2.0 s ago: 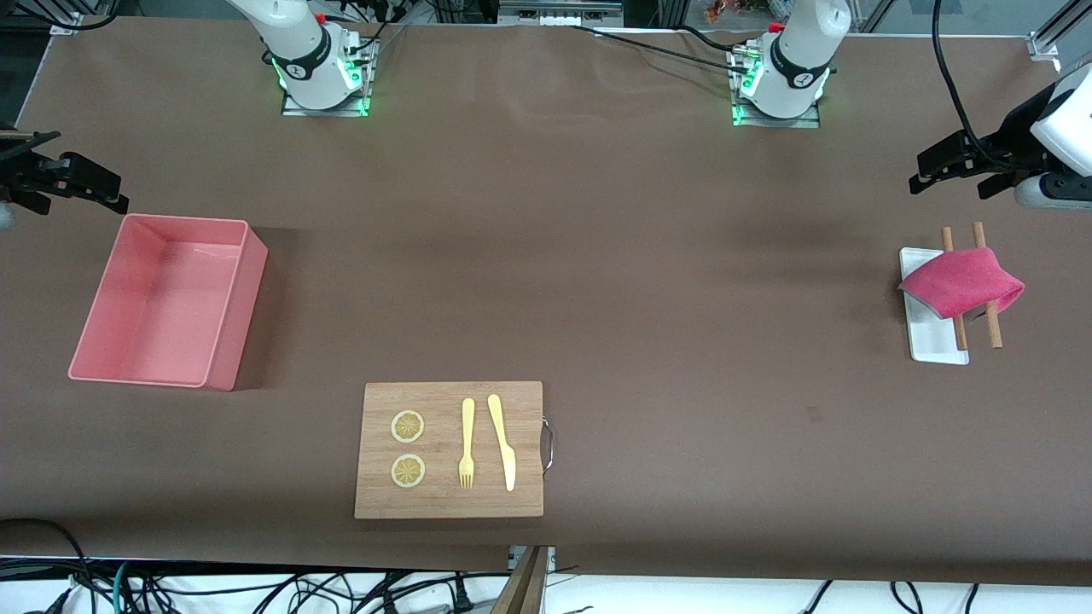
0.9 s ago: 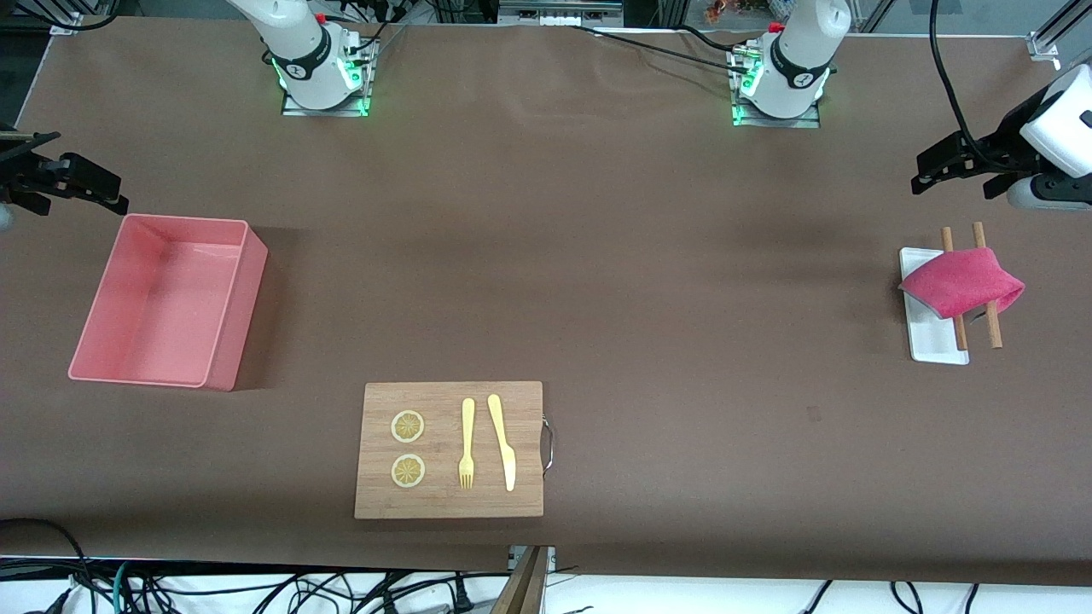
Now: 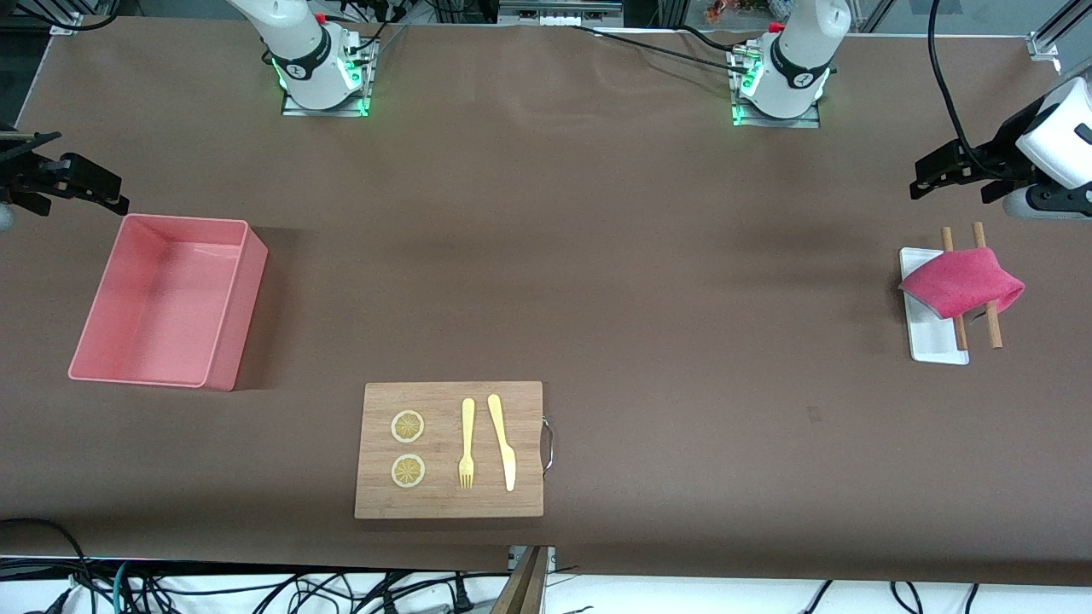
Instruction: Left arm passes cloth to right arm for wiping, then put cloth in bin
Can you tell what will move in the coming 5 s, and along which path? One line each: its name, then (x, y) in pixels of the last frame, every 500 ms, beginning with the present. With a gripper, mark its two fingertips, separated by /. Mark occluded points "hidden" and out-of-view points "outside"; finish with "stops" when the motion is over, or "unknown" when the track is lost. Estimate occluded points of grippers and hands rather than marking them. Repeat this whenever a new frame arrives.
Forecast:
pink cloth: (962, 281) (962, 281) (962, 281) (962, 281) (962, 281) (961, 281) (961, 281) (960, 281) (959, 281) (968, 272) (894, 272)
robot's left gripper: (913, 192)/(979, 195) (925, 196)/(991, 196) (954, 224)/(1020, 222) (991, 253)/(1048, 261) (1004, 274)/(1051, 293) (987, 277)/(1030, 296) (980, 266)/(1019, 285) (982, 263)/(1001, 272) (991, 268)/(993, 268) (1000, 256)/(1001, 257) (951, 247)/(953, 248)
robot's right gripper: (51, 209)/(123, 208) (51, 209)/(123, 208) (52, 209)/(123, 209) (52, 210)/(124, 209) (54, 210)/(126, 209) (58, 210)/(130, 209) (59, 211)/(131, 209) (59, 211)/(131, 209) (60, 211)/(132, 209) (65, 211)/(137, 209) (88, 225)/(158, 221)

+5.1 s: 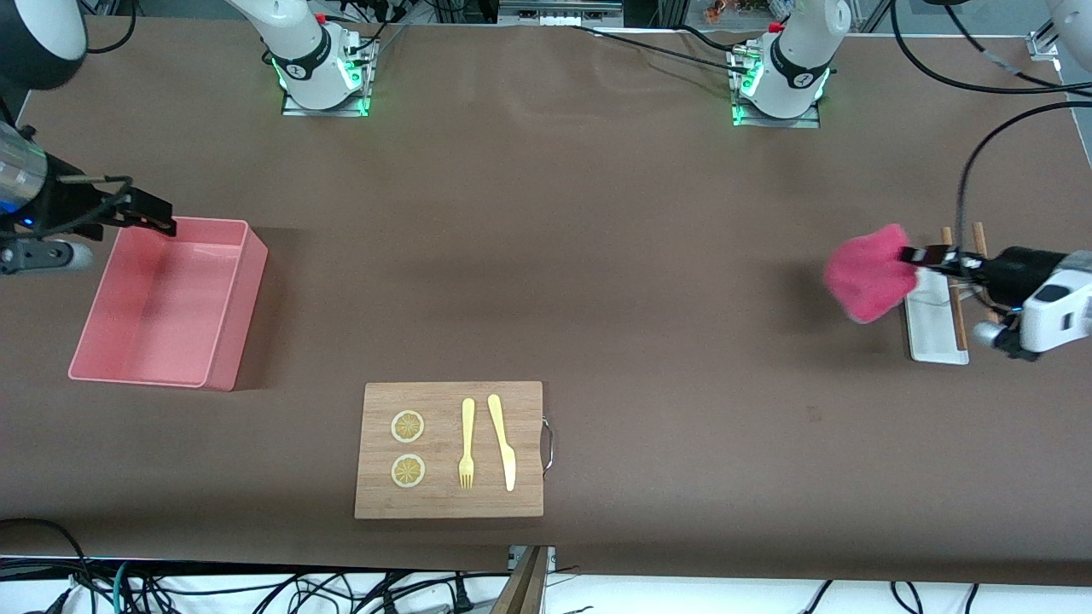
pink cloth: (872, 273) (638, 291) (469, 305) (402, 294) (403, 299) (405, 298) (407, 295) (409, 295) (409, 296) (416, 292) (449, 271)
robot's left gripper: (907, 252)/(909, 252) (665, 265)/(667, 265) (455, 280)/(456, 279) (401, 267)/(402, 266) (404, 271)/(405, 270) (405, 273)/(407, 272) (406, 274)/(407, 273) (403, 279)/(412, 272) (399, 288)/(430, 264) (446, 315)/(481, 295) (622, 280)/(666, 264)
robot's right gripper: (102, 233)/(169, 229) (198, 268)/(253, 271) (277, 296)/(318, 311) (326, 306)/(358, 328) (354, 299)/(375, 328) (374, 285)/(389, 320) (391, 288)/(398, 309) (404, 296)/(404, 297) (406, 293)/(407, 293) (400, 278)/(400, 279) (435, 259)/(436, 259)

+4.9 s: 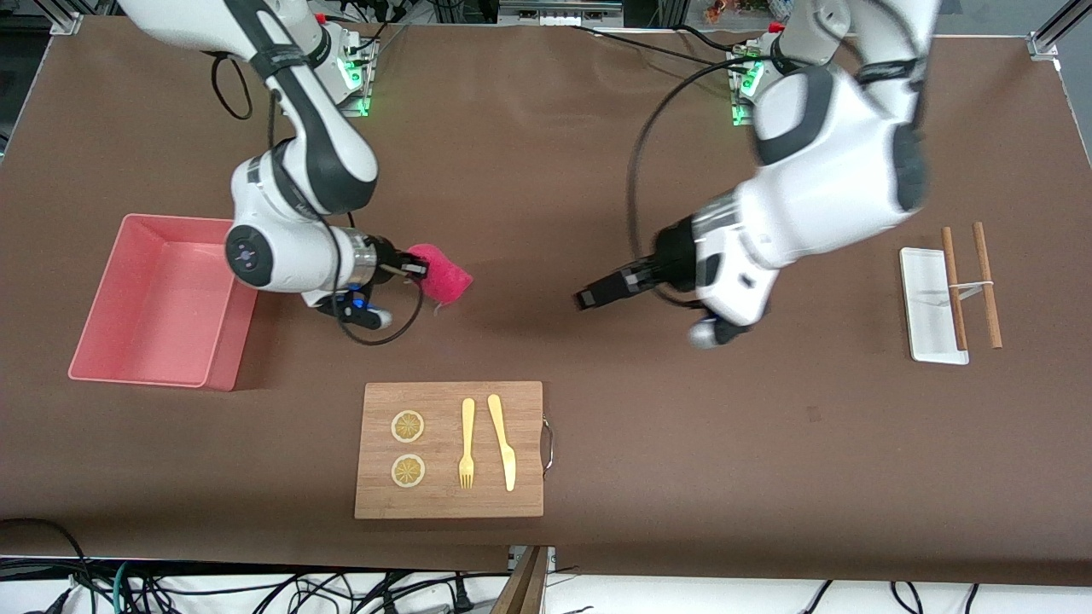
pink cloth: (439, 275) (487, 260) (486, 263) (445, 274) (400, 282) (402, 283) (404, 284) (417, 283) (434, 282) (446, 281) (394, 292)
robot's left gripper: (579, 298)/(621, 279) (819, 235)/(865, 225) (858, 210)/(922, 202) (865, 217)/(929, 213) (912, 222)/(977, 226) (931, 220)/(999, 224) stops
robot's right gripper: (424, 262)/(424, 262) (472, 251)/(473, 251) (465, 258)/(466, 258) (405, 287)/(406, 287) (339, 300)/(340, 300) (316, 311)/(317, 311) (377, 313)/(378, 313) (456, 304)/(457, 304) (493, 303)/(494, 303) (434, 312)/(435, 312) (366, 326)/(366, 326)

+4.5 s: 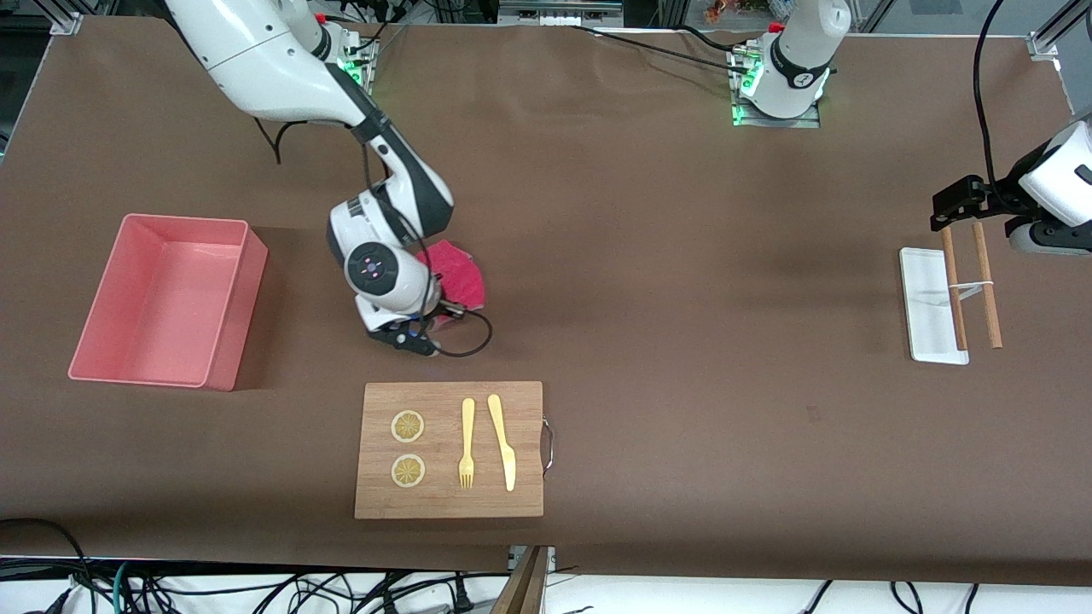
pink cloth: (450, 280) (398, 291) (346, 303) (267, 289) (180, 264) (169, 273) (182, 293) (191, 297) stops
robot's right gripper: (441, 311)/(442, 311) (371, 325)/(372, 325) (310, 327)/(311, 327) (234, 283)/(235, 283) (133, 261)/(134, 261) (126, 273)/(127, 272) (146, 304)/(147, 303) (168, 311)/(179, 308) (128, 309)/(175, 298) (114, 266)/(171, 260) (104, 222)/(172, 214)

